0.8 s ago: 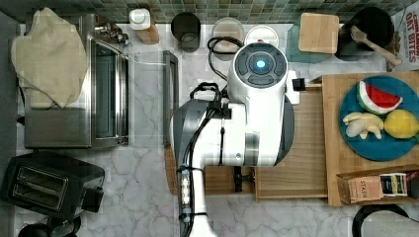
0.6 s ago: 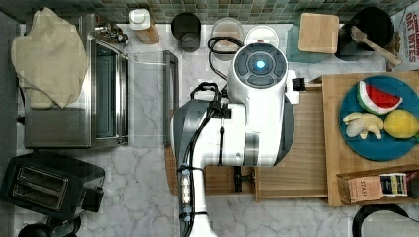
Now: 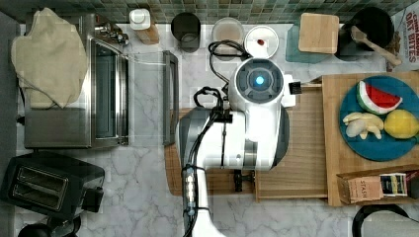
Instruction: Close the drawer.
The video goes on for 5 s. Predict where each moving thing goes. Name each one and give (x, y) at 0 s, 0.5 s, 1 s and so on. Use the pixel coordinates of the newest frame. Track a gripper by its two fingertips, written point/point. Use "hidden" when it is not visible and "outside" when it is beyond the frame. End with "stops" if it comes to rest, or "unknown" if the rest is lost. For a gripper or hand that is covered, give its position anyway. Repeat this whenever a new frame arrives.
wooden drawer with black handle: (288, 141) (288, 141) (288, 141) (288, 141) (288, 141) (288, 141) (288, 141) (310, 141) (333, 140) (352, 140) (355, 139)
gripper: (246, 108)/(242, 105) (232, 127)/(227, 124) (224, 135)/(219, 134) (224, 139)/(219, 138) (228, 142)/(222, 141) (229, 143)/(224, 143) (231, 146)/(226, 146) (241, 143)/(237, 143) (273, 144)/(268, 144) (305, 143)/(299, 142) (305, 142)/(299, 142)

